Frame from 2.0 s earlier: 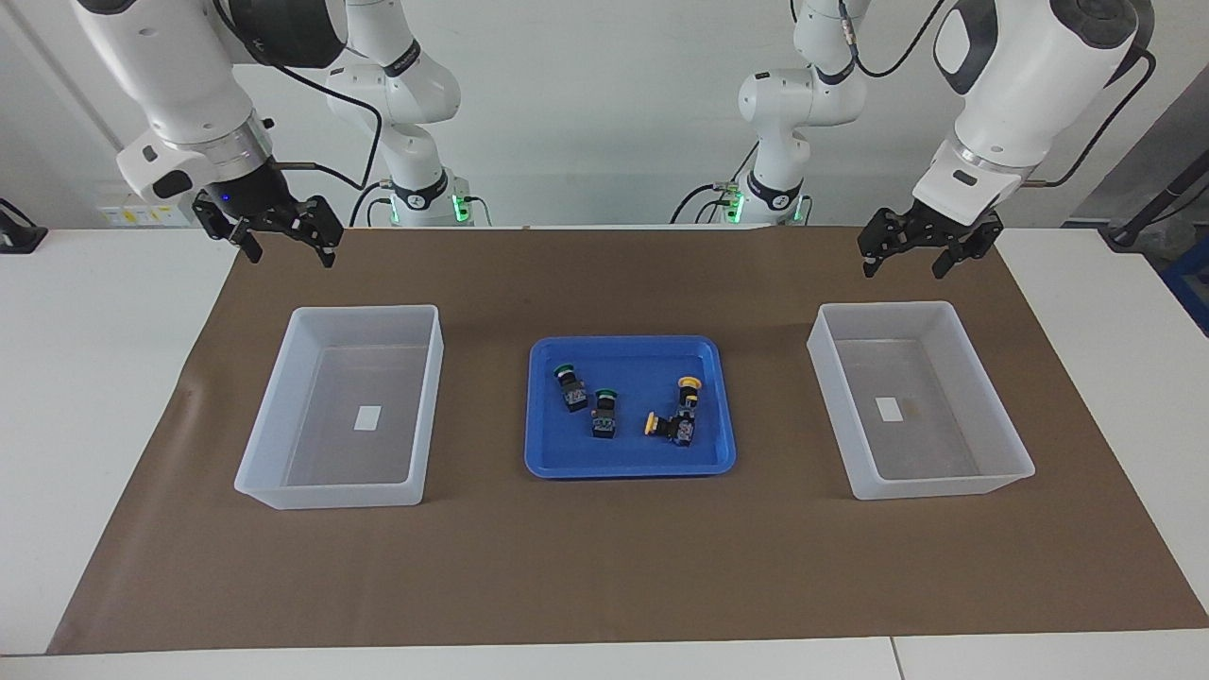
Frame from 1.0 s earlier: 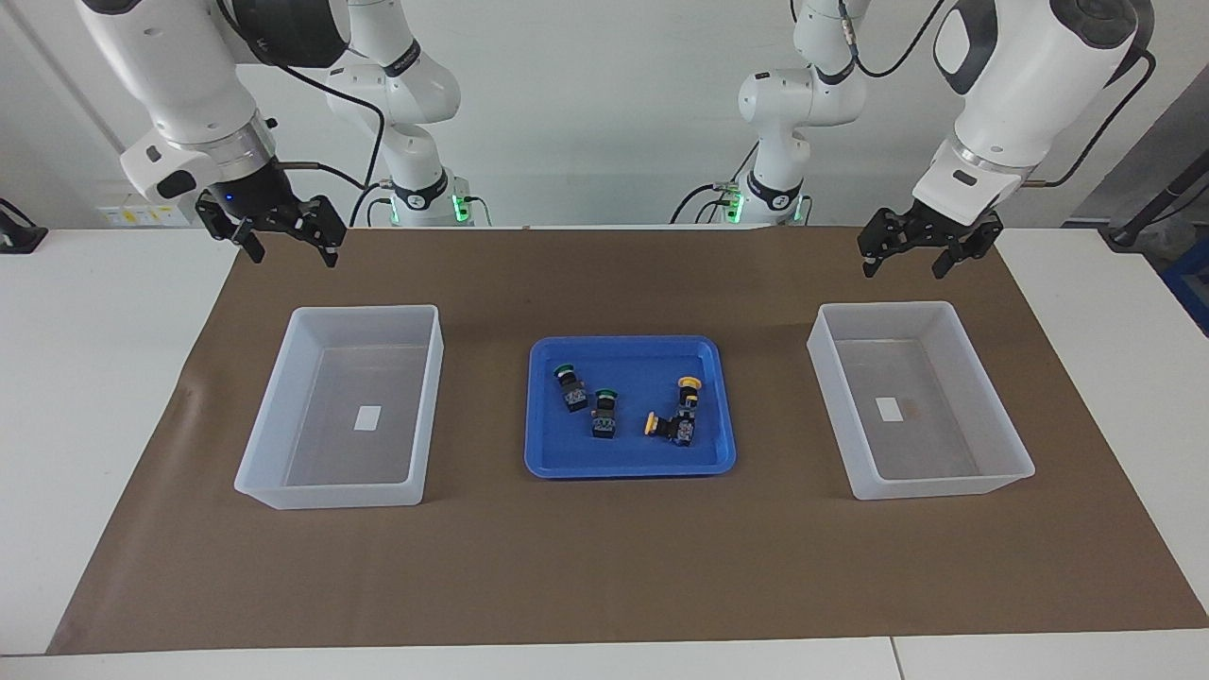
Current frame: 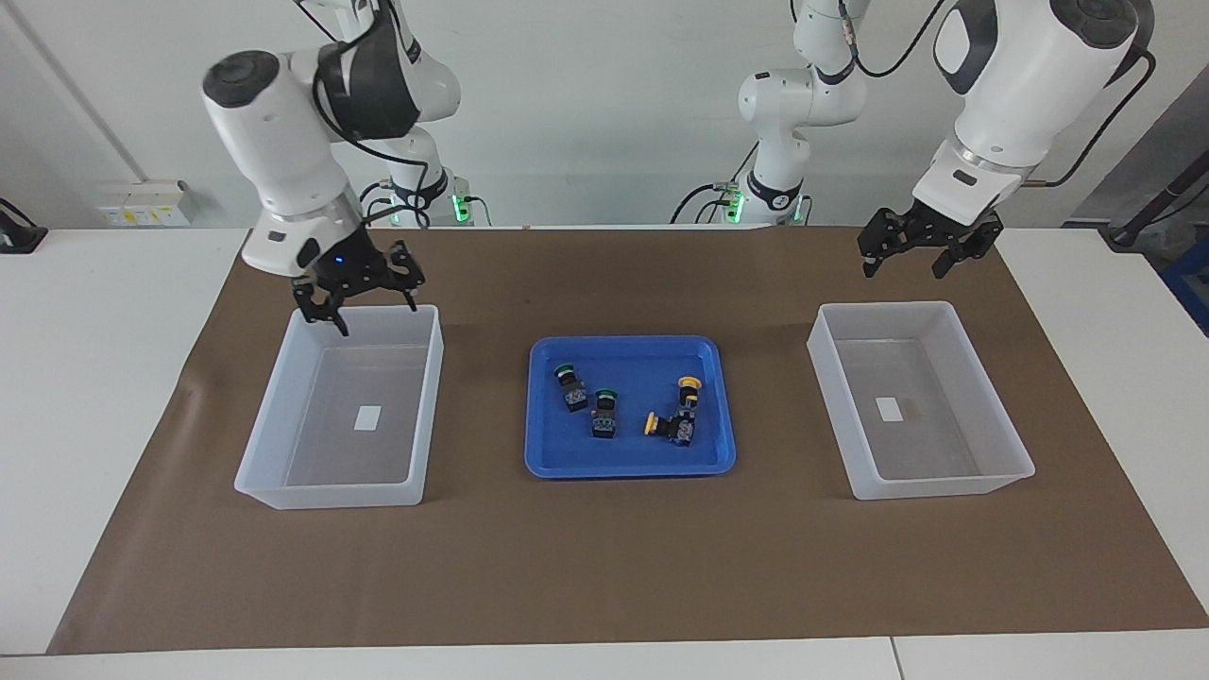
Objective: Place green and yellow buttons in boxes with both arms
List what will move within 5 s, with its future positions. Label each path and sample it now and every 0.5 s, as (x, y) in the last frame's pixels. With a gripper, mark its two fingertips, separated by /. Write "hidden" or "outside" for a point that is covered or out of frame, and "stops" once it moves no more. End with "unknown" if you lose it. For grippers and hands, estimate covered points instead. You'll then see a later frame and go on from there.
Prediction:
green button: (571, 387) (571, 387) (571, 387) (570, 388) (567, 389) (535, 390) (403, 401) (354, 430) (360, 436) stops
yellow button: (688, 399) (688, 399) (688, 399) (688, 399) (688, 399) (688, 399) (688, 398) (699, 395) (760, 387) (852, 389) (898, 402)
robot's left gripper: (873, 271)/(938, 272) (873, 271)/(937, 272) (836, 276)/(901, 280) (738, 309)/(797, 318) (703, 363)/(758, 370) (680, 388)/(732, 397) (666, 395)/(716, 404) (681, 400)/(698, 403) (717, 391)/(736, 393) (837, 382)/(857, 382) (892, 395)/(911, 395)
robot's right gripper: (346, 331)/(409, 309) (495, 388)/(541, 357) (533, 396)/(573, 365) (548, 402)/(584, 373) (559, 406)/(577, 391) (536, 401)/(558, 385) (386, 412)/(413, 396) (343, 446)/(369, 429) (335, 450)/(377, 423) (321, 433)/(381, 408) (440, 406)/(499, 399)

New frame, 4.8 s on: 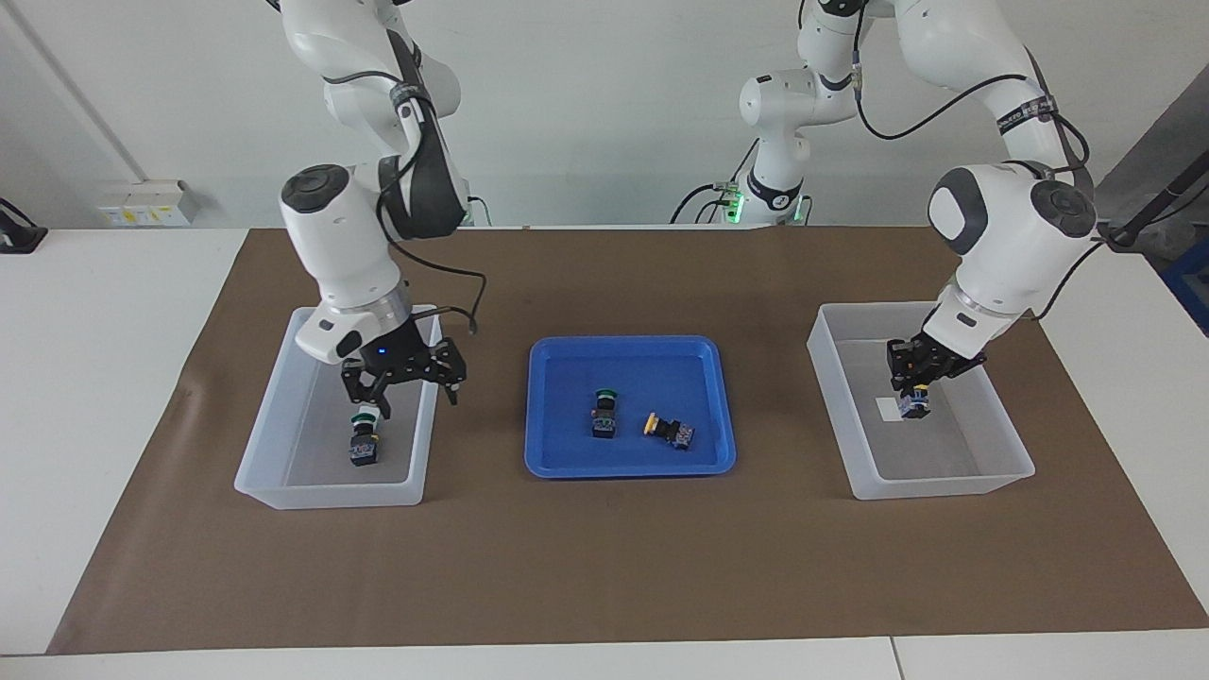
green button: (604, 414) (604, 414) (604, 414) (600, 413) (565, 404) (469, 387) (388, 383) (384, 391) stops
yellow button: (914, 397) (874, 410) stops
yellow button: (669, 429) (669, 429) (669, 429) (669, 429) (669, 429) (669, 429) (669, 429) (669, 428) (672, 428) (730, 427) (831, 414)
robot's left gripper: (899, 386)/(918, 386) (871, 400)/(900, 400) (870, 385)/(922, 383) (789, 397)/(833, 378) (730, 424)/(750, 394) (673, 438)/(690, 407) (668, 448)/(684, 416) (665, 445)/(675, 426) (666, 444)/(674, 429) (712, 451)/(720, 433) (823, 427)/(836, 410)
robot's right gripper: (386, 416)/(447, 403) (516, 407)/(572, 403) (578, 431)/(631, 424) (596, 430)/(623, 426) (557, 423)/(581, 421) (459, 396)/(486, 393) (374, 401)/(399, 389) (374, 410)/(396, 398) (359, 415)/(396, 396) (320, 403)/(383, 384) (293, 339)/(360, 337)

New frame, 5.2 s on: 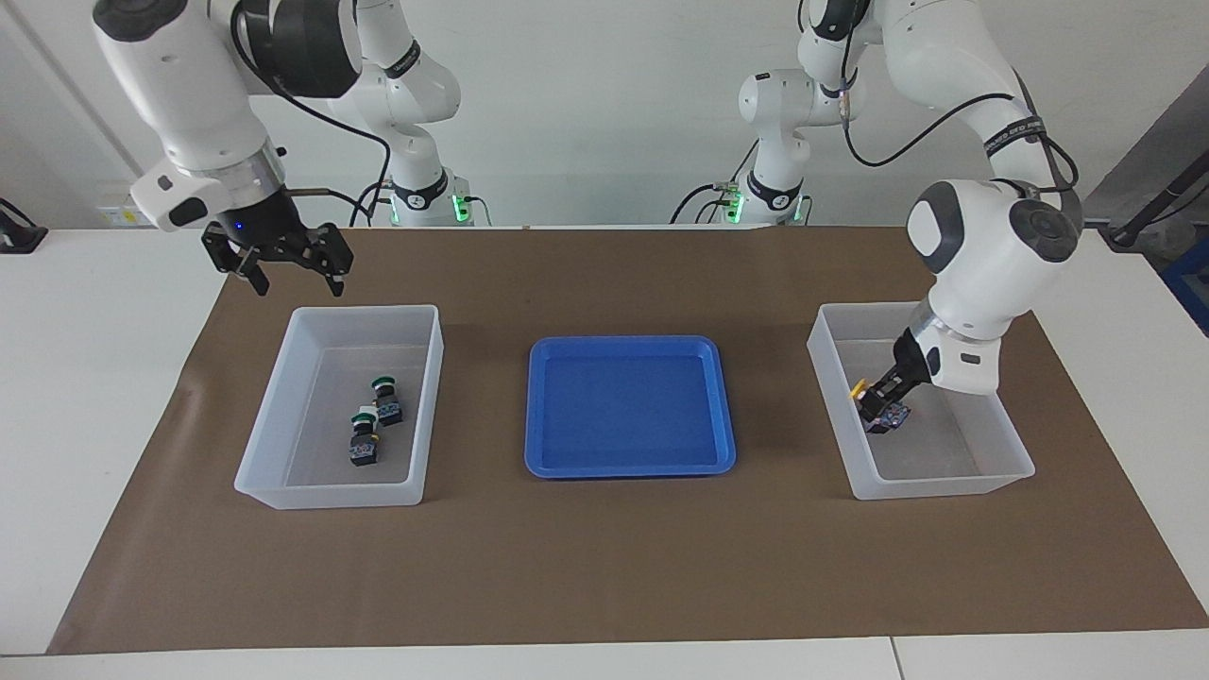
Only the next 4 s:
yellow button: (880, 404) (949, 391) (923, 396) stops
robot's left gripper: (869, 416)/(886, 403) (937, 399)/(959, 394) (912, 403)/(935, 401) (912, 386)/(956, 386) (892, 347)/(946, 350) (898, 263)/(964, 266) (899, 243)/(966, 246) (888, 243)/(955, 247) (903, 246)/(969, 249)
robot's right gripper: (267, 292)/(336, 294) (256, 246)/(324, 252) (246, 234)/(315, 238) (247, 238)/(317, 242) stops

